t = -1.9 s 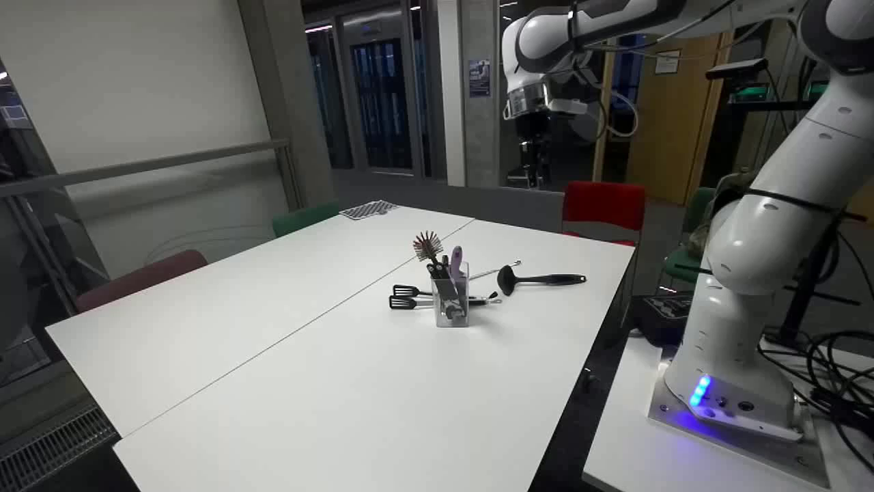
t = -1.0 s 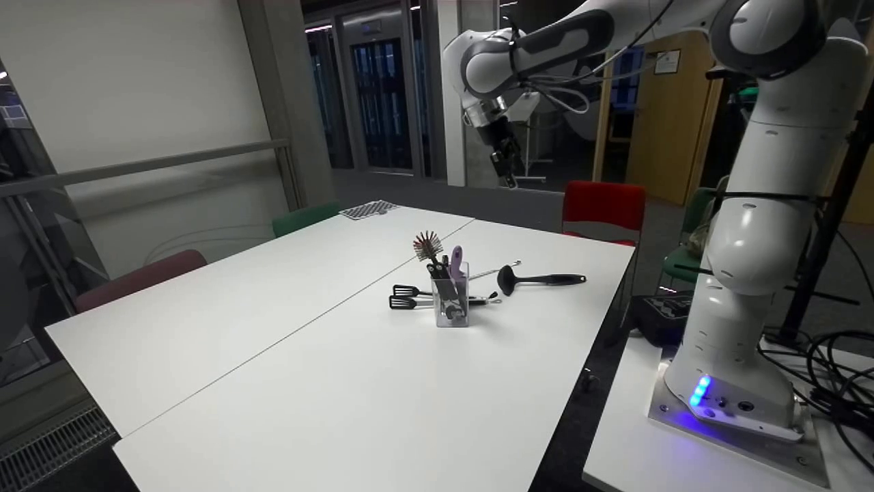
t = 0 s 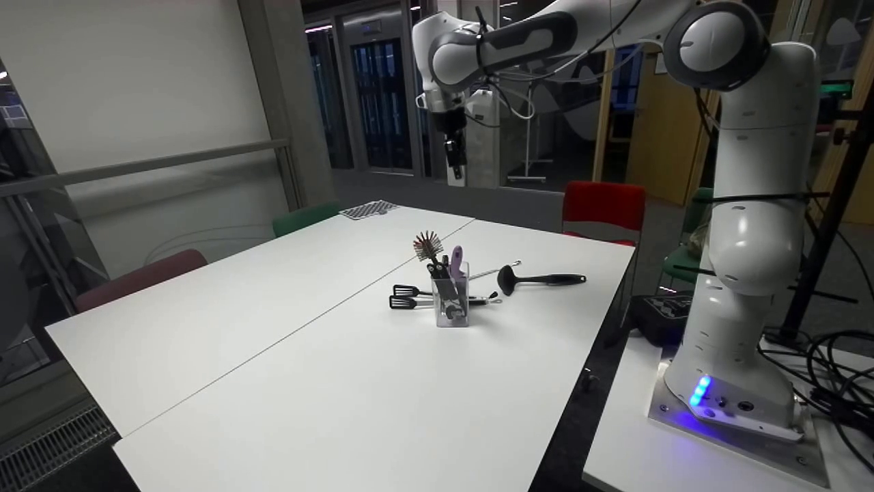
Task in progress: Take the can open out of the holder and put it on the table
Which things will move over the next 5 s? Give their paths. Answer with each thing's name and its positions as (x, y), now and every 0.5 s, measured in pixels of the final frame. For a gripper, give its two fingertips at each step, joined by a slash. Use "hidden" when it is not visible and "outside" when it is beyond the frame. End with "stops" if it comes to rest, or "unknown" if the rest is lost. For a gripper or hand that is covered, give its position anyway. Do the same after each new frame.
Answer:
gripper: (463, 165)/(460, 179) (446, 183)/(445, 196) (437, 224)/(437, 232) (441, 220)/(440, 225) (428, 228)/(427, 233) (427, 245)/(424, 251) (427, 249)/(422, 257) (429, 249)/(427, 263) (416, 257)/(416, 274) (420, 256)/(420, 274) (432, 253)/(433, 271)

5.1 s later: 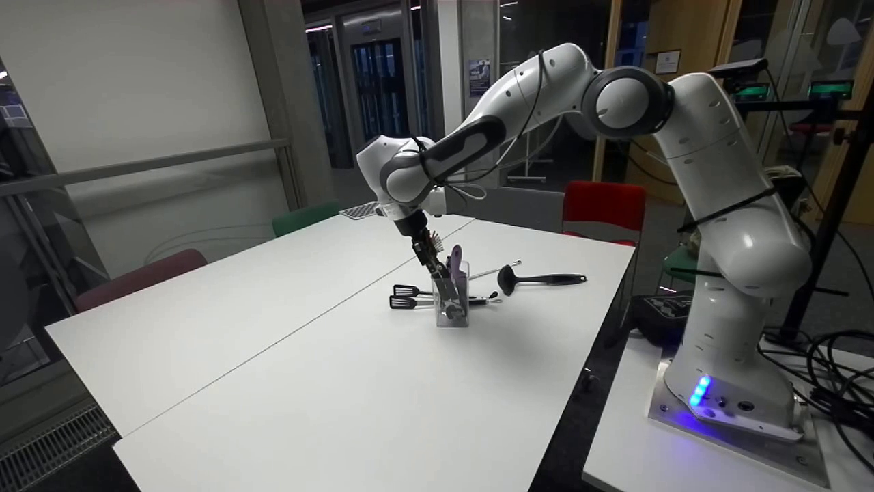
black can opener: (447, 294) (447, 294) (447, 294) (445, 293) (443, 280) (442, 261) (448, 249) (464, 234) (481, 219) (505, 214) (544, 229)
gripper: (434, 254)/(435, 272) (438, 258)/(439, 275) (441, 265)/(441, 275) (442, 268)/(442, 271) (439, 257)/(439, 260) (440, 242)/(440, 245) (447, 229)/(447, 231) (463, 205)/(463, 208) (476, 185)/(475, 188) (499, 190)/(497, 193) (537, 208)/(534, 209)

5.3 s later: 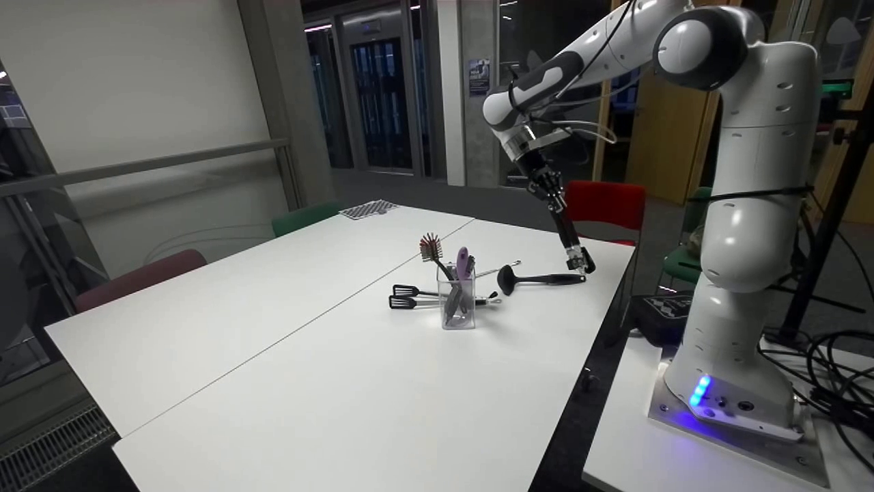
black can opener: (569, 239) (546, 238) (538, 237) (538, 236) (540, 237) (541, 237) (543, 237) (552, 231) (557, 228) (557, 230) (552, 221)
gripper: (563, 209)/(561, 211) (546, 211)/(543, 212) (534, 210)/(531, 212) (536, 210)/(533, 212) (536, 209)/(533, 211) (535, 209)/(532, 211) (541, 212)/(538, 214) (562, 207)/(559, 208) (554, 206)/(551, 207) (551, 210)/(548, 211) (544, 202)/(541, 203)

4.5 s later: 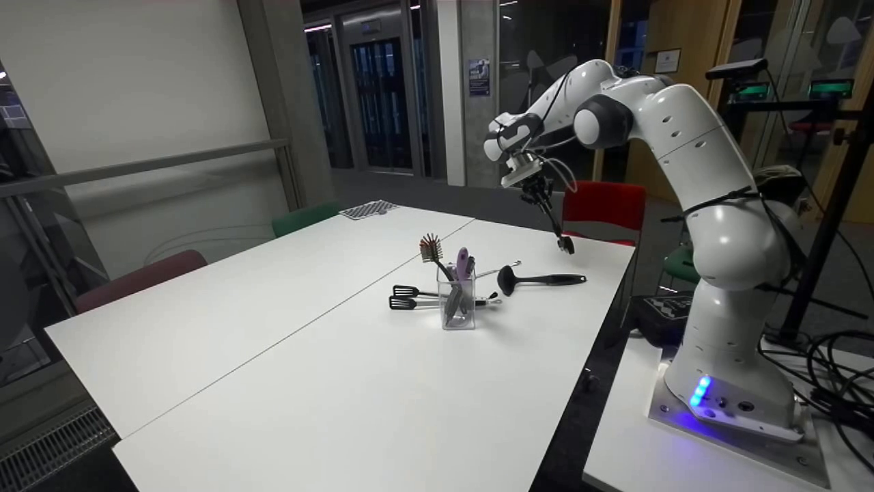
black can opener: (557, 230) (552, 221) (540, 225) (537, 234) (538, 242) (531, 249) (514, 254) (496, 253) (479, 255) (477, 260) (490, 266)
gripper: (551, 209)/(547, 211) (543, 201)/(540, 203) (531, 206)/(529, 207) (528, 217)/(525, 218) (527, 223)/(525, 225) (521, 229)/(519, 231) (509, 231)/(506, 232) (497, 228)/(494, 228) (485, 232)/(482, 232) (488, 239)/(485, 238) (498, 243)/(495, 243)

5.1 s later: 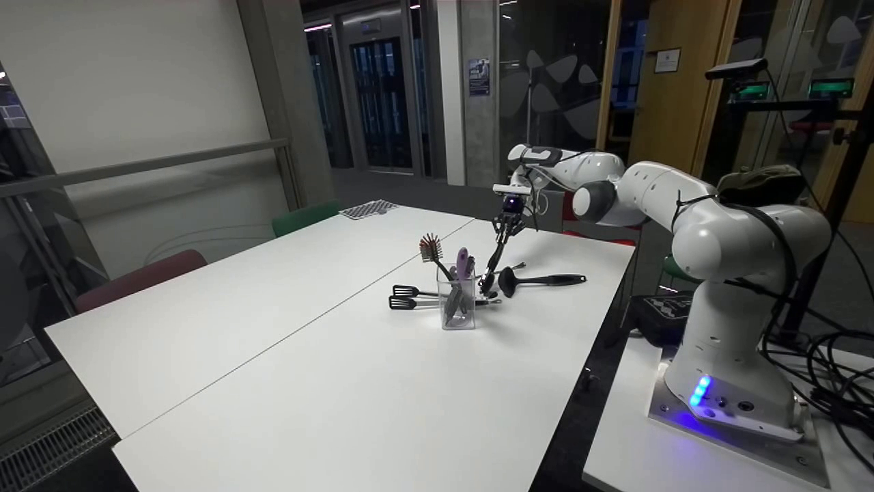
black can opener: (493, 268) (508, 273) (498, 271) (474, 261) (479, 264) (489, 268) (494, 271) (494, 272) (495, 274) (500, 278) (507, 287)
gripper: (502, 245)/(499, 244) (515, 248)/(512, 248) (508, 245)/(505, 244) (490, 240)/(486, 238) (495, 245)/(492, 243) (503, 249)/(500, 247) (508, 252)/(504, 250) (508, 252)/(505, 250) (508, 252)/(505, 250) (516, 257)/(512, 257) (534, 266)/(520, 266)

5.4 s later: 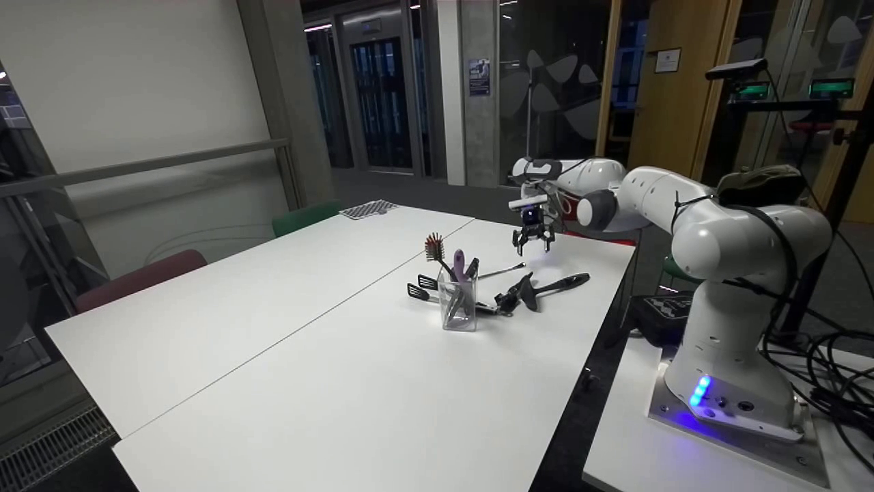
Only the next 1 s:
gripper: (546, 253)/(522, 256) (545, 203)/(521, 208) (543, 156)/(517, 165)

